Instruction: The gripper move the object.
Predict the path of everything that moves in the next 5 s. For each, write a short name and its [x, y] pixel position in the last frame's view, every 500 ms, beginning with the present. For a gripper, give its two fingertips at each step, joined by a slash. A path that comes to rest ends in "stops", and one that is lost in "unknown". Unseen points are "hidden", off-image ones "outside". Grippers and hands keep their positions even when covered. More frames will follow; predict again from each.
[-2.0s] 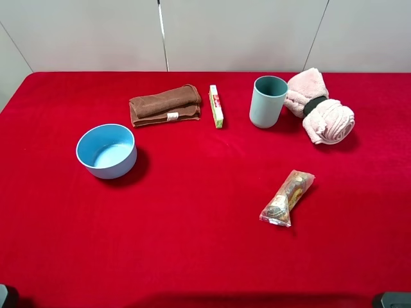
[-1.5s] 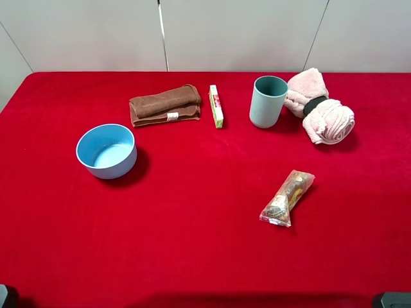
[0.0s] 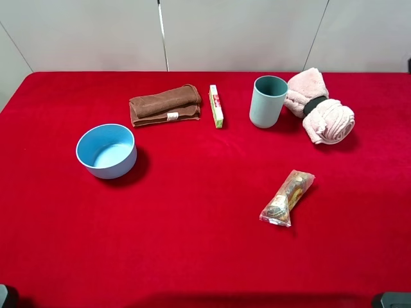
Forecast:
rolled pink towel with black band: [319, 107] [319, 107] [319, 107] [319, 107] [319, 107] [319, 107] [319, 107] [320, 107] [324, 99] [339, 71] [356, 40]
black robot gripper: outside outside outside [341, 78]/[387, 76] [309, 93]/[347, 90] [302, 104]/[338, 100] [301, 114]/[335, 108] [305, 118]/[327, 111] [310, 110]/[328, 102] [323, 83]/[344, 75] [337, 50]/[361, 41]

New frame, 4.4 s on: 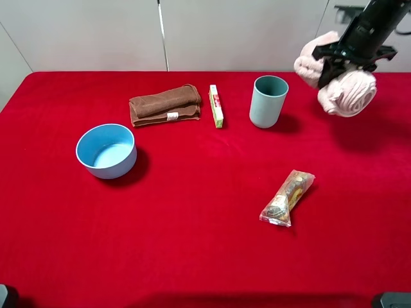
rolled pink towel with black band: [336, 75] [359, 43] [334, 19] [291, 15] [226, 31] [202, 46] [182, 88] [174, 112] [171, 130] [167, 146] [160, 159]
black robot gripper: [320, 87]/[341, 79] [340, 53]/[364, 44] [313, 27]/[339, 18] [265, 24]/[296, 14] [205, 40]/[236, 31] [179, 51]/[213, 46] [165, 98]/[196, 96] [160, 120]/[187, 121] [158, 136]/[183, 139] [154, 149]/[178, 154] [146, 159]/[174, 167]

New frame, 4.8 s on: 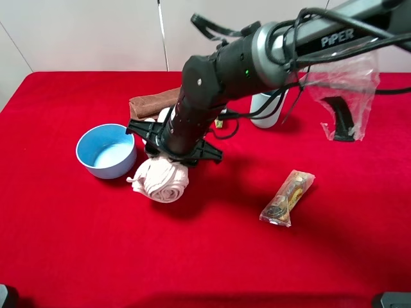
rolled pink towel with black band: [161, 157] [159, 162] [157, 167] stops
black robot gripper: [149, 158]/[173, 164] [141, 162]/[176, 172] [134, 165]/[179, 181] [131, 161]/[183, 176] [137, 147]/[194, 157] [142, 132]/[205, 139] [170, 124]/[235, 122] [224, 120]/[285, 100] [264, 102]/[330, 61] [288, 80]/[380, 32] outside

